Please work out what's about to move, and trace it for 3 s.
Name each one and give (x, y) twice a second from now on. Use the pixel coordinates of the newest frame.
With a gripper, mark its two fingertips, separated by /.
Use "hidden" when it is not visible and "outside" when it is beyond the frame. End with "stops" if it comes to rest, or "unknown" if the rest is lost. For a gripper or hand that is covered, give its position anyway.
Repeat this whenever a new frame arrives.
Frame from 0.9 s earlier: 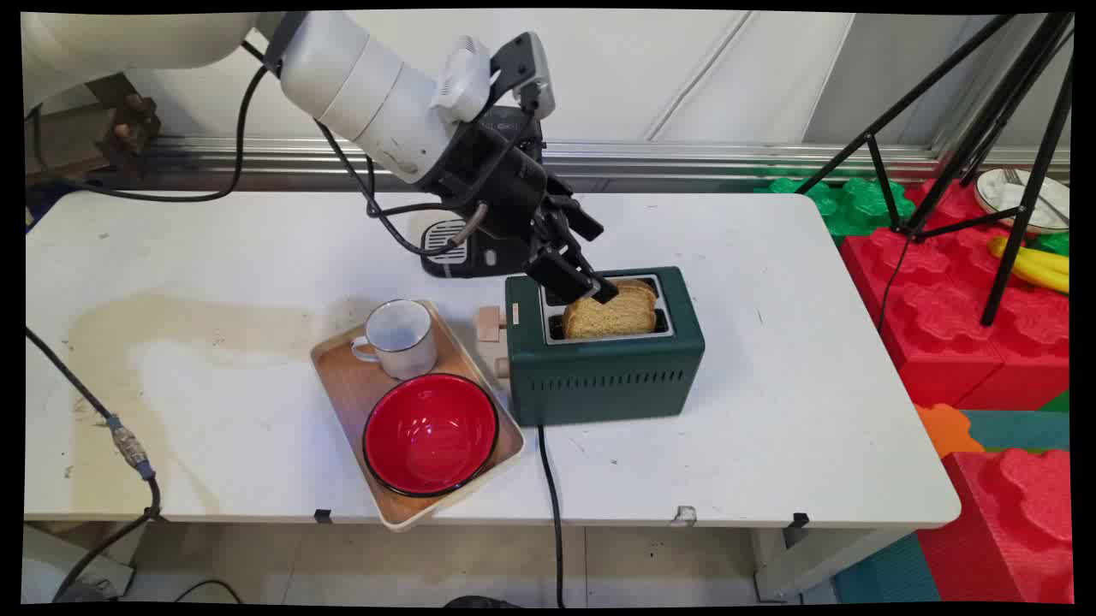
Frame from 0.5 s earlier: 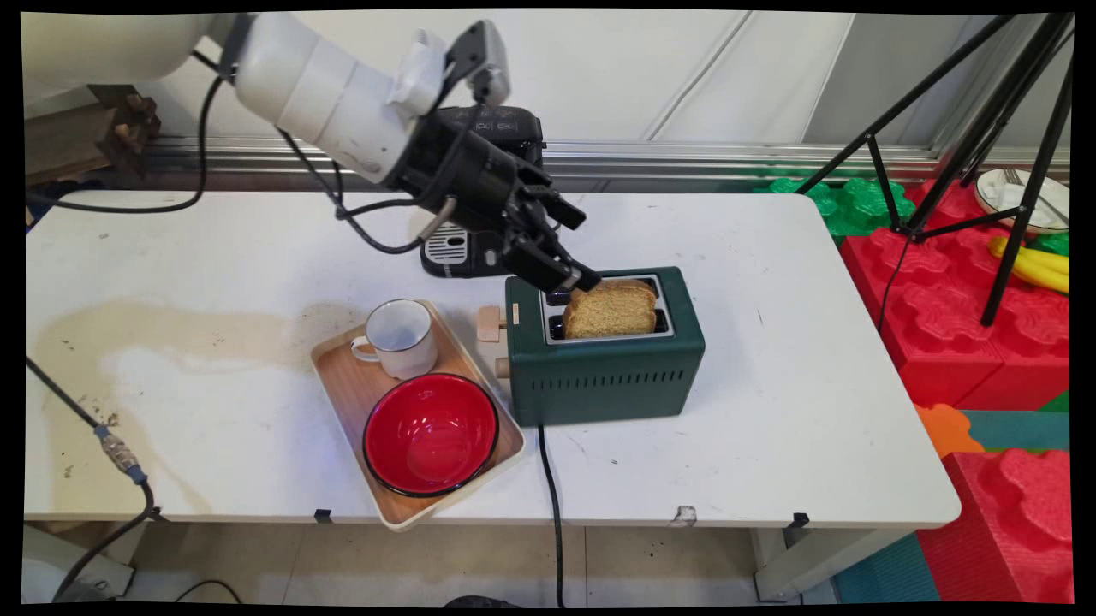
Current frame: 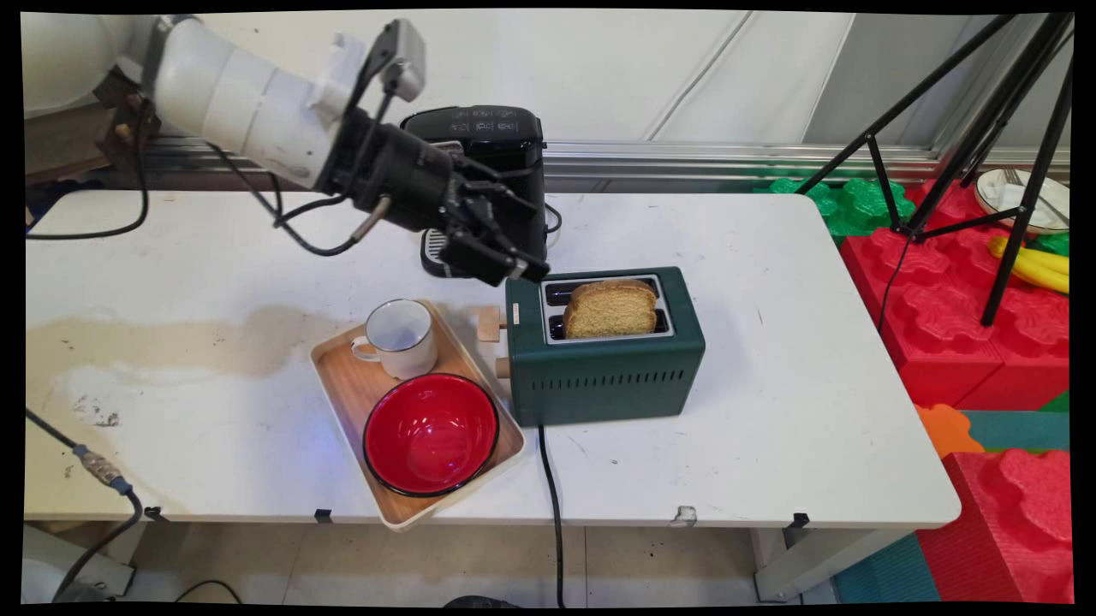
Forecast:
black robot gripper: (534, 209)/(545, 272) (505, 229)/(510, 289) (499, 262)/(500, 297) (501, 286)/(498, 303) (504, 303)/(499, 312) (507, 313)/(502, 324) (507, 323)/(502, 334)

